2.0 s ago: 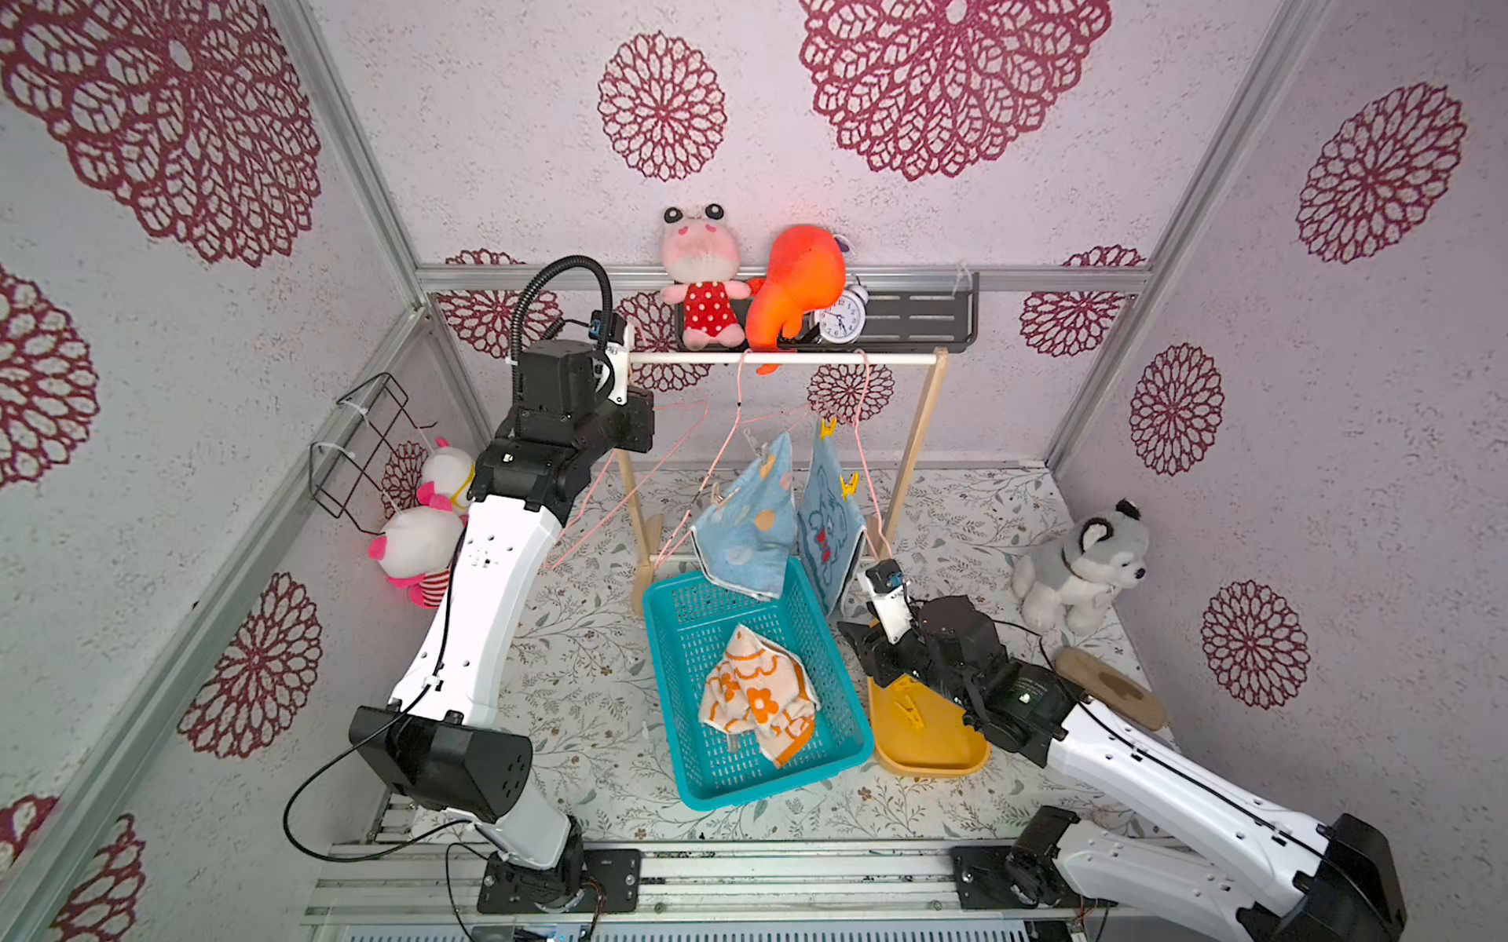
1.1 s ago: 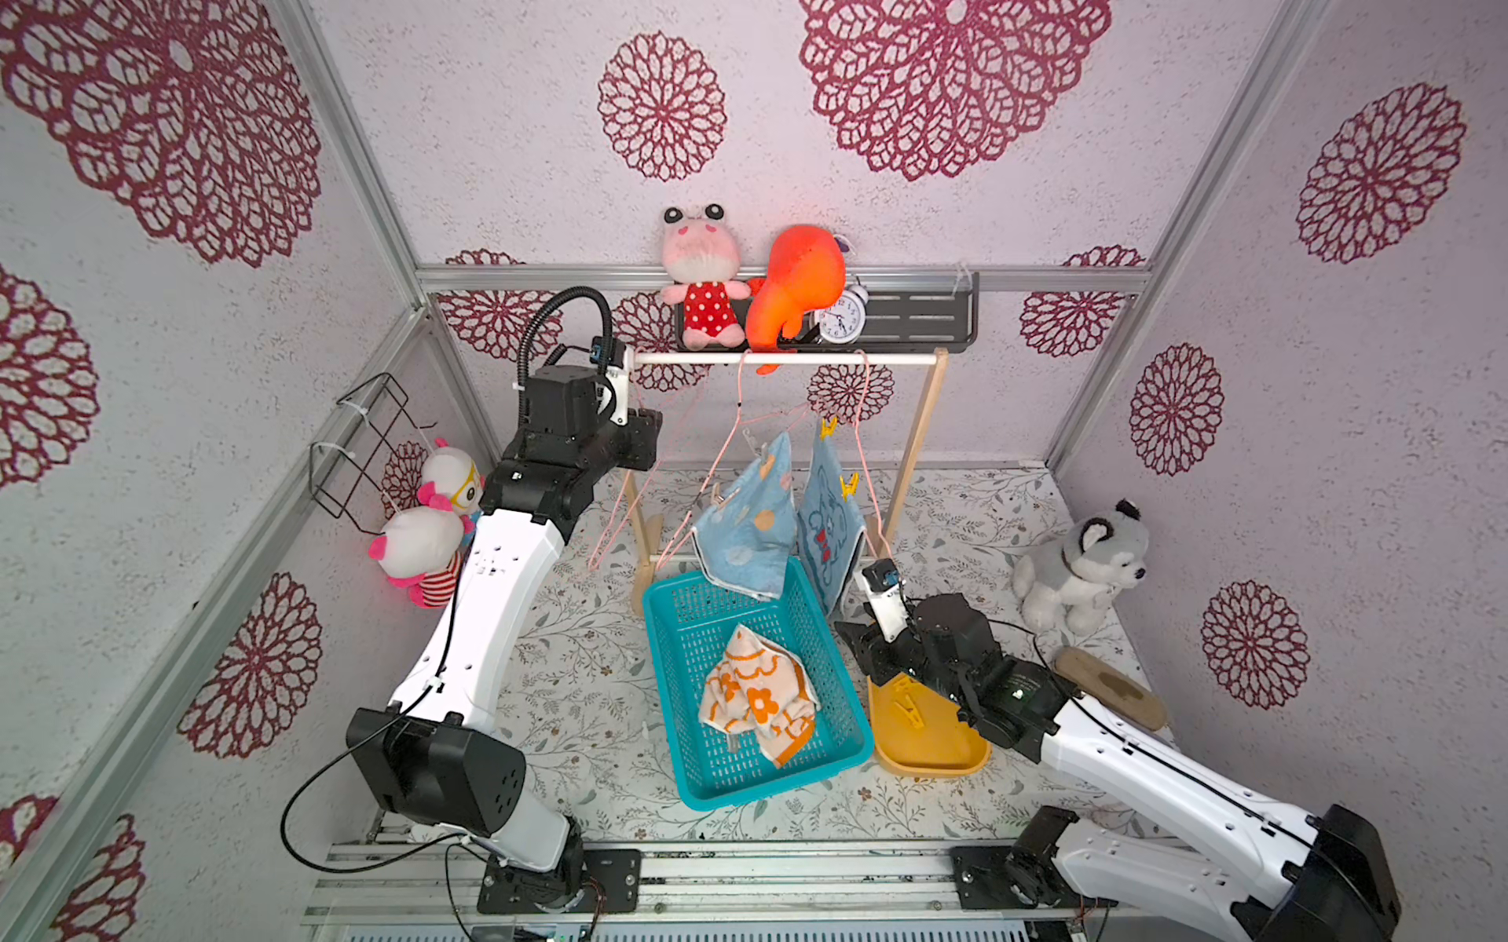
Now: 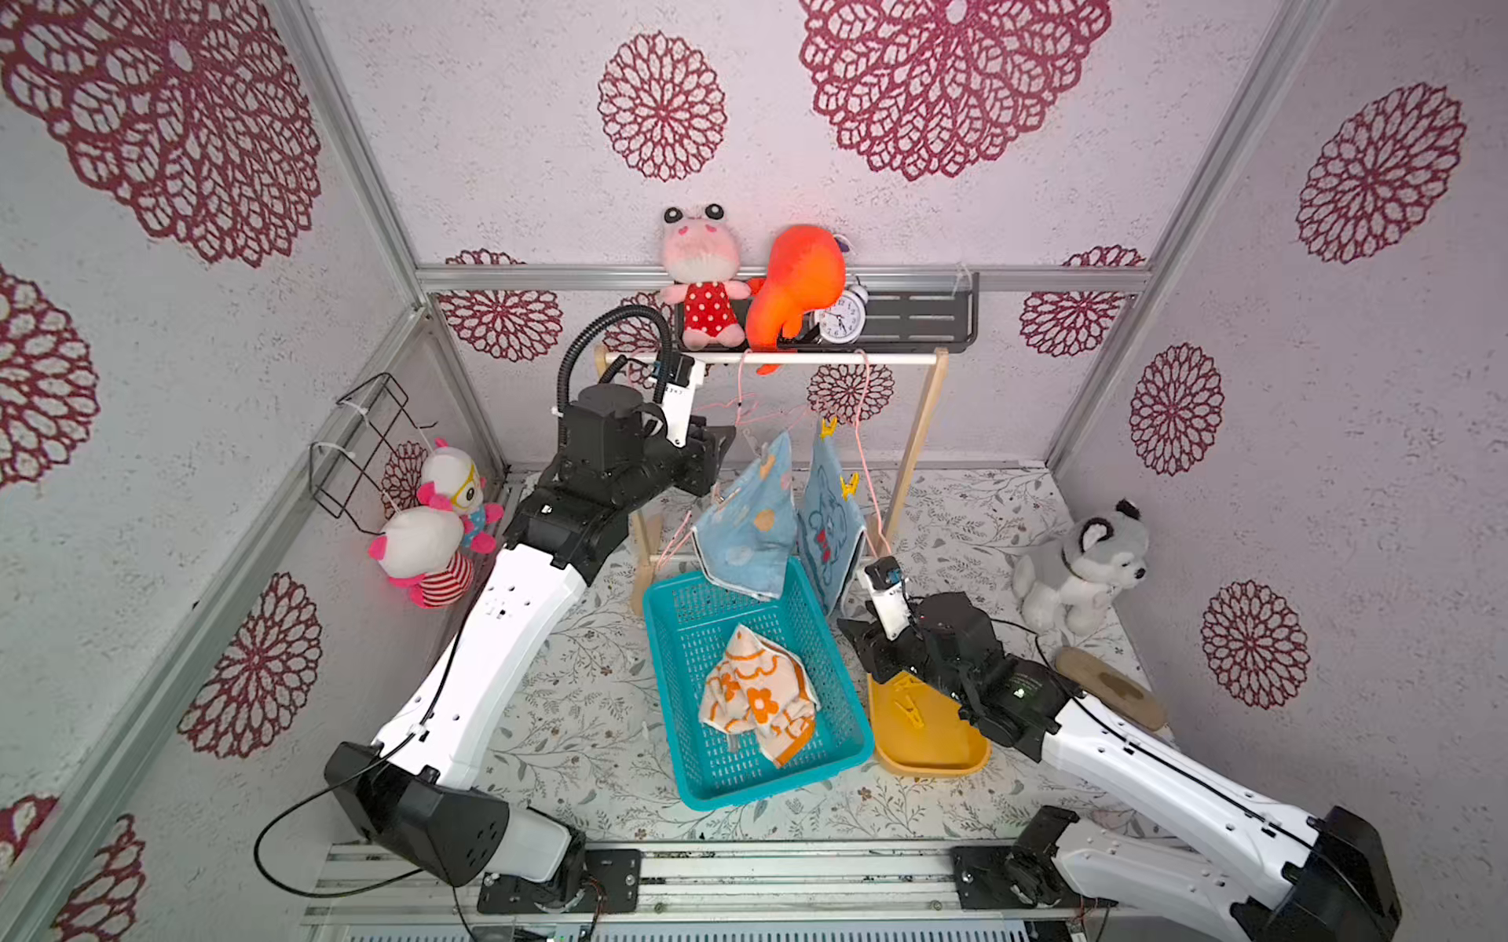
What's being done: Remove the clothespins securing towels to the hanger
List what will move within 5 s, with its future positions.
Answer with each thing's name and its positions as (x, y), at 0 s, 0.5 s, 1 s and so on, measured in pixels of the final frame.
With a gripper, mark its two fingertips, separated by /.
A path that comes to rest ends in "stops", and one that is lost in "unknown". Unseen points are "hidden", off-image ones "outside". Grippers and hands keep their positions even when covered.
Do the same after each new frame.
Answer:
pink wire hanger: (733, 473) (733, 473) (735, 474) (734, 474) (732, 467) (720, 452) (702, 445) (681, 495) (678, 555) (700, 565) (702, 572)
light blue dotted towel: (749, 525) (750, 525) (752, 525) (751, 526) (750, 527) (742, 520) (729, 523) (713, 584) (705, 640) (719, 648) (721, 648)
grey clothespin: (766, 455) (766, 455) (766, 455) (766, 455) (768, 458) (762, 442) (752, 432) (742, 501) (744, 565) (766, 577) (770, 579)
beige clothespin: (716, 497) (717, 497) (719, 497) (717, 497) (710, 499) (699, 488) (682, 486) (659, 549) (661, 608) (681, 619) (690, 626)
robot's left gripper: (706, 422)/(735, 433) (729, 415)/(756, 423) (743, 406)/(754, 410) (741, 410)/(748, 411) (737, 410)/(742, 411) (712, 396)/(717, 398) (698, 365)/(704, 367) (675, 440)/(680, 442) (680, 500)/(684, 502) (697, 506)/(700, 507) (703, 510)/(706, 512)
robot's right gripper: (840, 623)/(865, 606) (845, 618)/(870, 603) (852, 621)/(876, 607) (854, 620)/(878, 606) (856, 618)/(879, 605) (851, 606)/(874, 591) (847, 563)/(869, 540) (801, 552)/(816, 524) (761, 580)/(771, 551) (761, 600)/(770, 569) (764, 601)/(771, 571)

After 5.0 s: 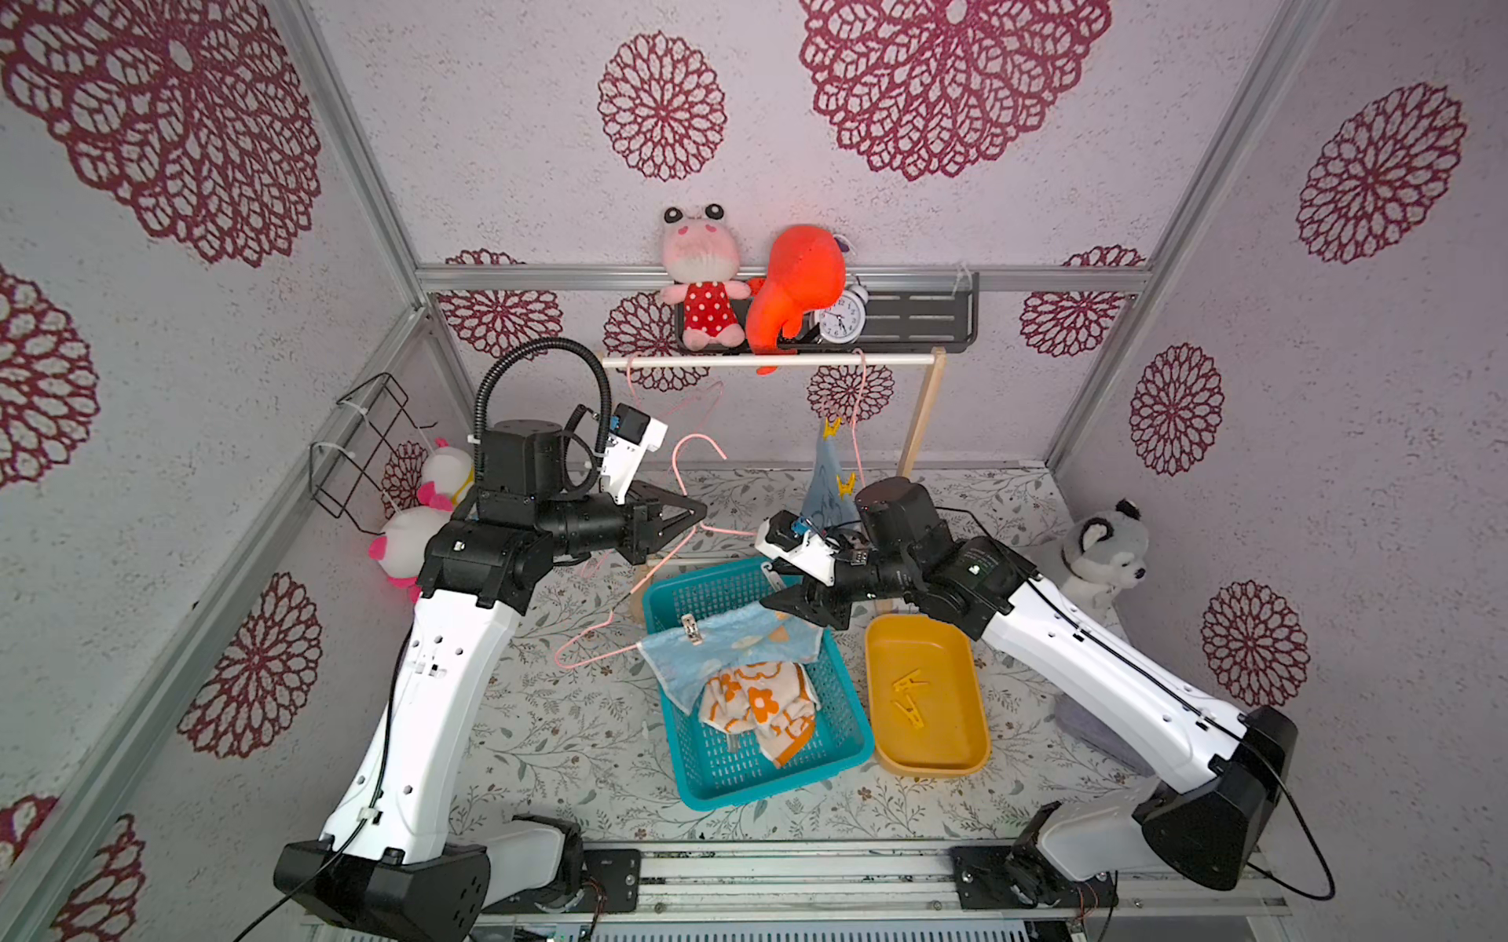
robot's right gripper: (764, 601)/(771, 571) (766, 605)/(769, 587) (767, 615)/(773, 585) (774, 609)/(779, 582) (773, 616)/(776, 590) (772, 612)/(773, 595) (769, 610)/(770, 598) (773, 613)/(778, 591) (793, 603)/(798, 580) (793, 627)/(795, 596) (786, 628)/(787, 597)

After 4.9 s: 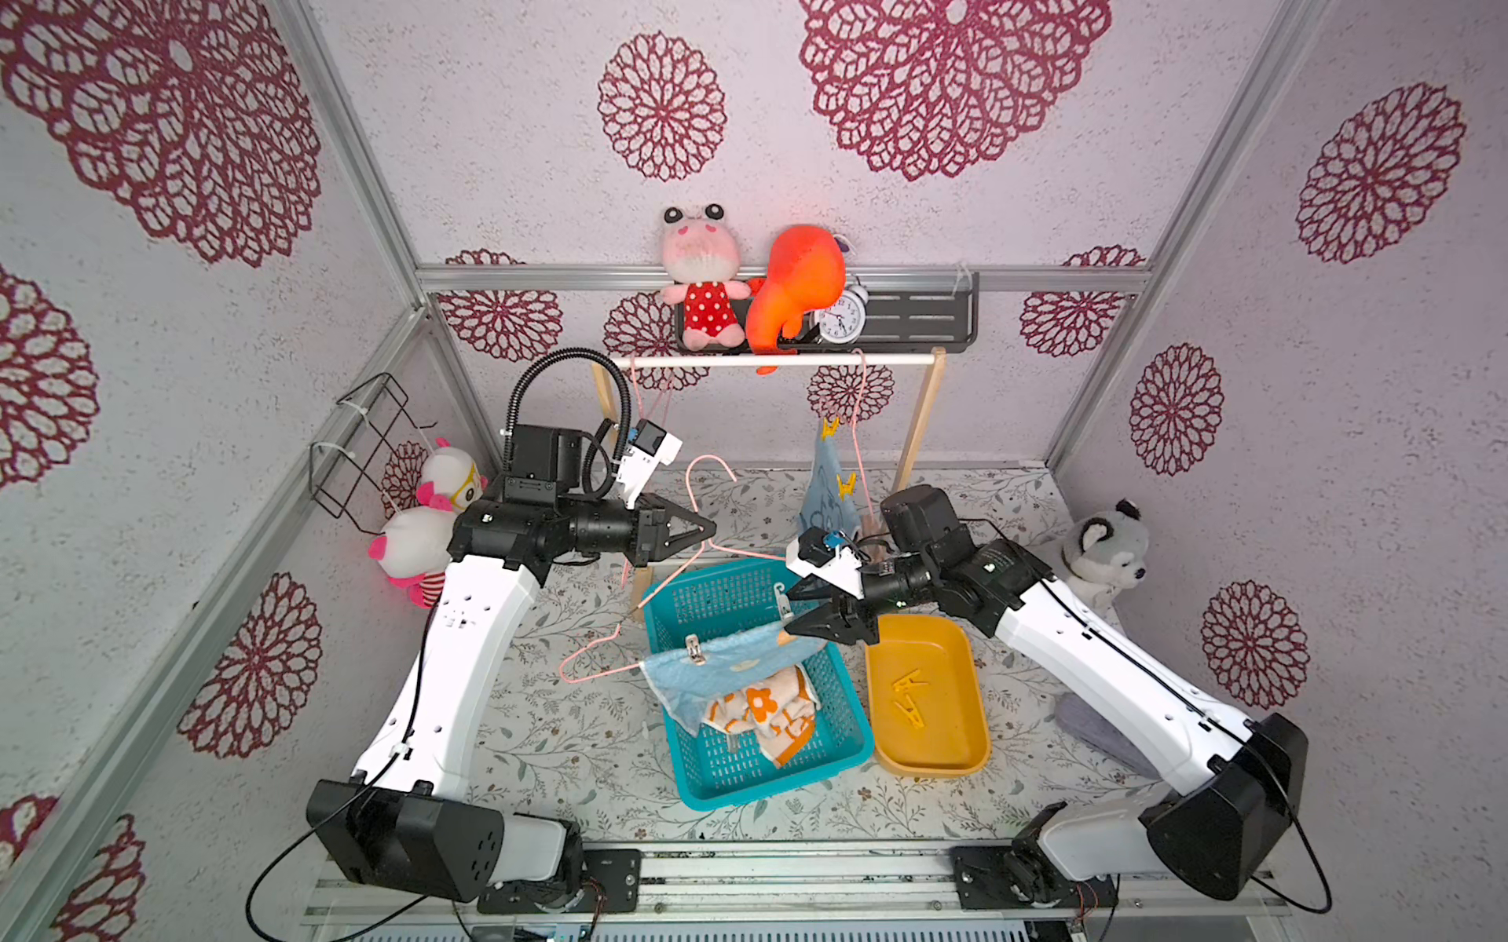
robot's right gripper: (788, 629)/(789, 598) (782, 624)/(782, 600) (781, 619)/(780, 605) (787, 629)/(788, 606) (792, 626)/(794, 604) (778, 622)/(779, 602) (792, 663)/(792, 643) (799, 643)/(803, 611) (794, 644)/(797, 610) (779, 635)/(780, 600) (772, 635)/(770, 610)

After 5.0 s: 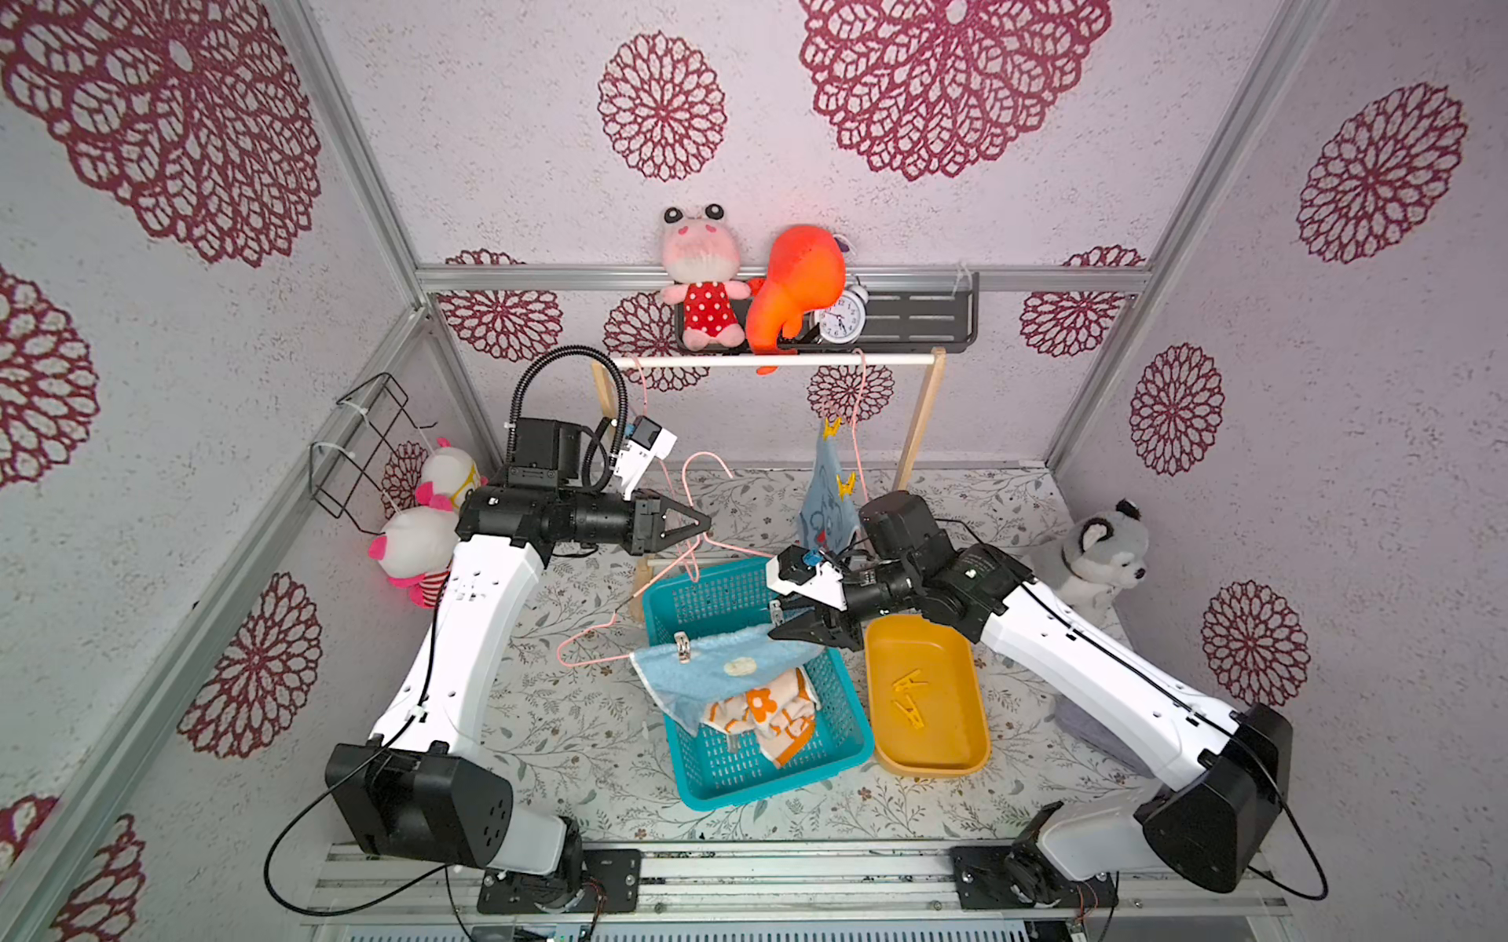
grey clothespin: (775, 612) (775, 612) (775, 614) (777, 609) (783, 604) (838, 619) (890, 651) (915, 675) (908, 671) stops
robot's right gripper: (772, 635)/(770, 611) (769, 639)/(768, 610) (766, 630)/(765, 613) (764, 623)/(763, 610) (769, 602)/(770, 592) (833, 616)/(837, 608) (889, 632)/(896, 630) (915, 660)/(930, 661) (916, 645)/(941, 646) (854, 613)/(874, 596) (756, 642)/(768, 608)

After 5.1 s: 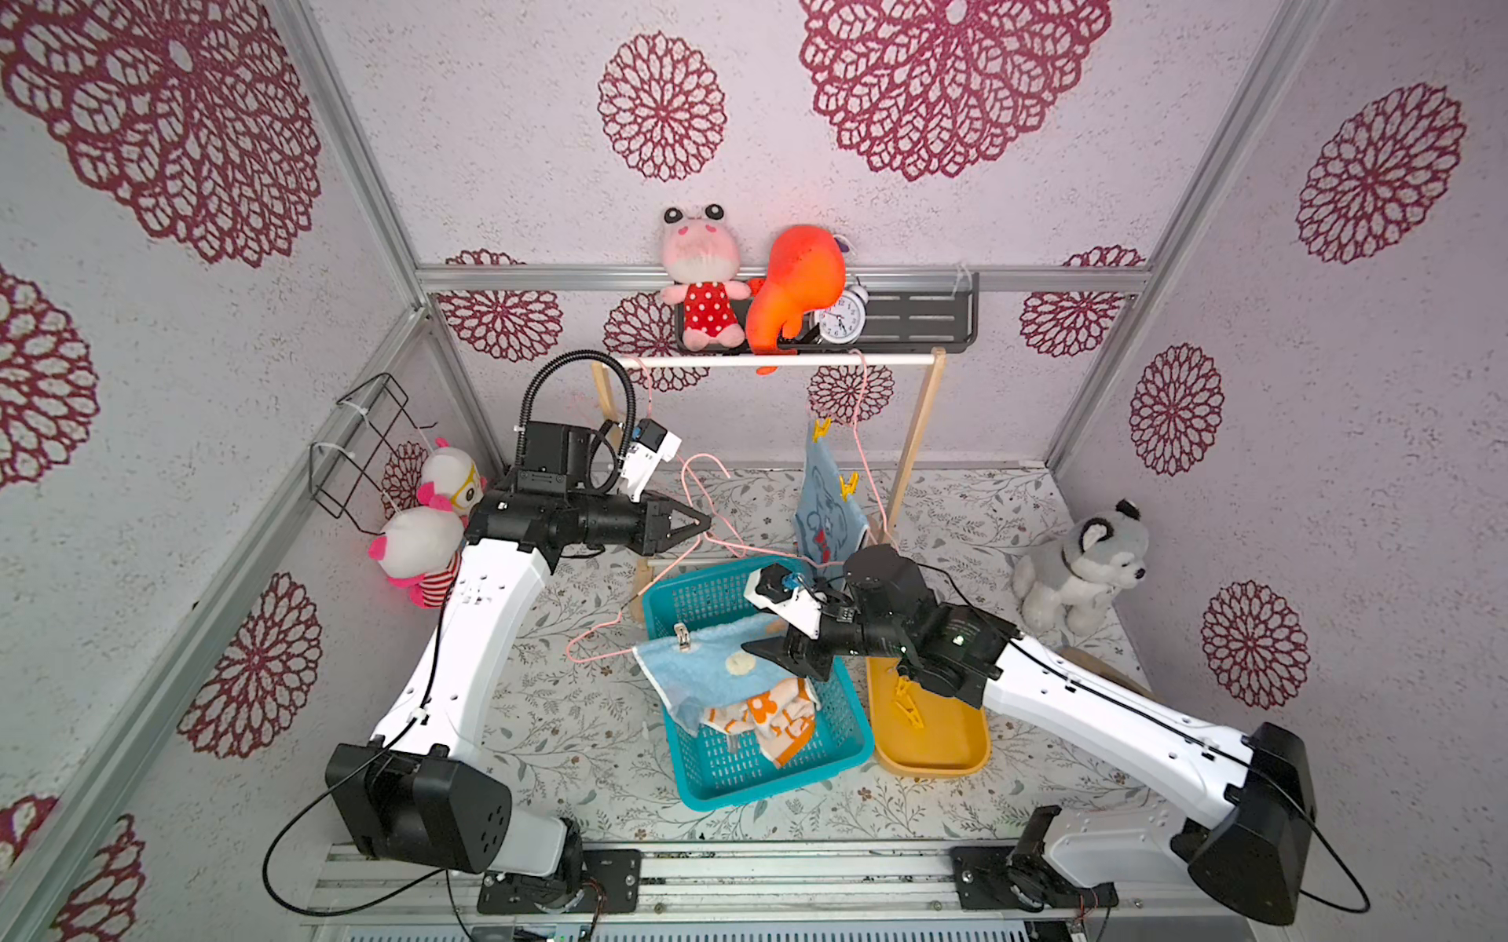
robot's right gripper: (744, 647)/(755, 610) (703, 657)/(711, 610) (681, 647)/(686, 607) (672, 645)/(674, 619) (671, 640)/(672, 626) (671, 633)/(672, 623) (681, 616)/(682, 612) (688, 625)/(696, 584) (680, 649)/(686, 601) (670, 643)/(671, 610) (668, 643)/(669, 621)

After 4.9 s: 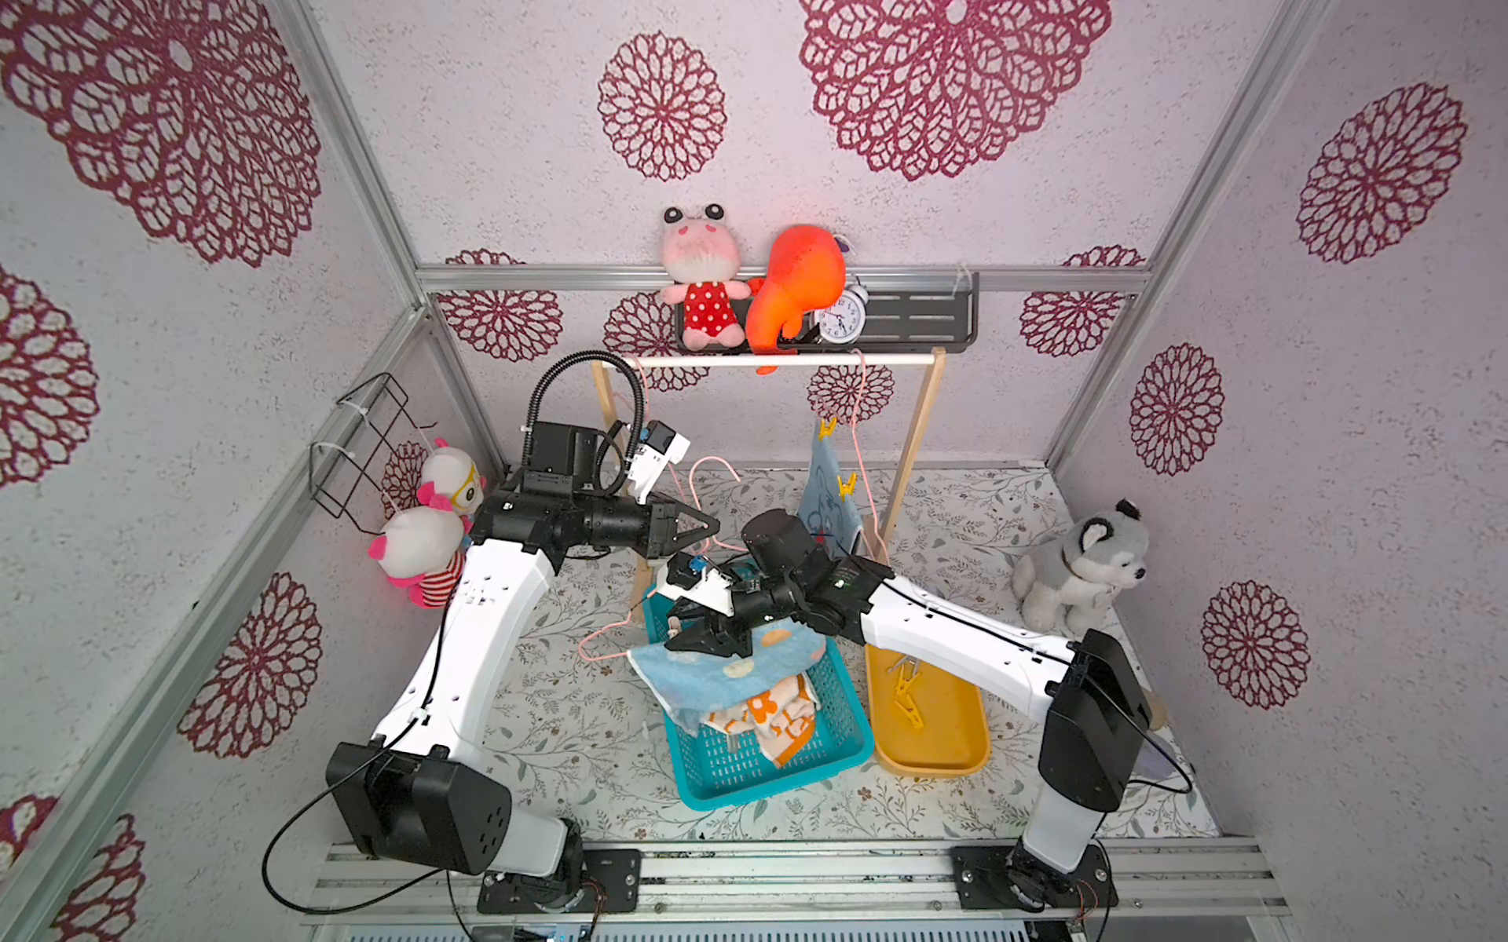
beige clothespin: (674, 629) (674, 629) (683, 612) (793, 644) (888, 669) (919, 674) (928, 690) stops
robot's right gripper: (668, 645)/(669, 618) (668, 637)/(669, 626) (676, 608)/(678, 599) (776, 634)/(780, 626) (887, 652)/(893, 650) (916, 653)/(931, 655) (911, 646)/(942, 649) (910, 603)/(936, 596) (838, 642)/(854, 629) (819, 630)/(829, 621) (808, 622)/(811, 620)

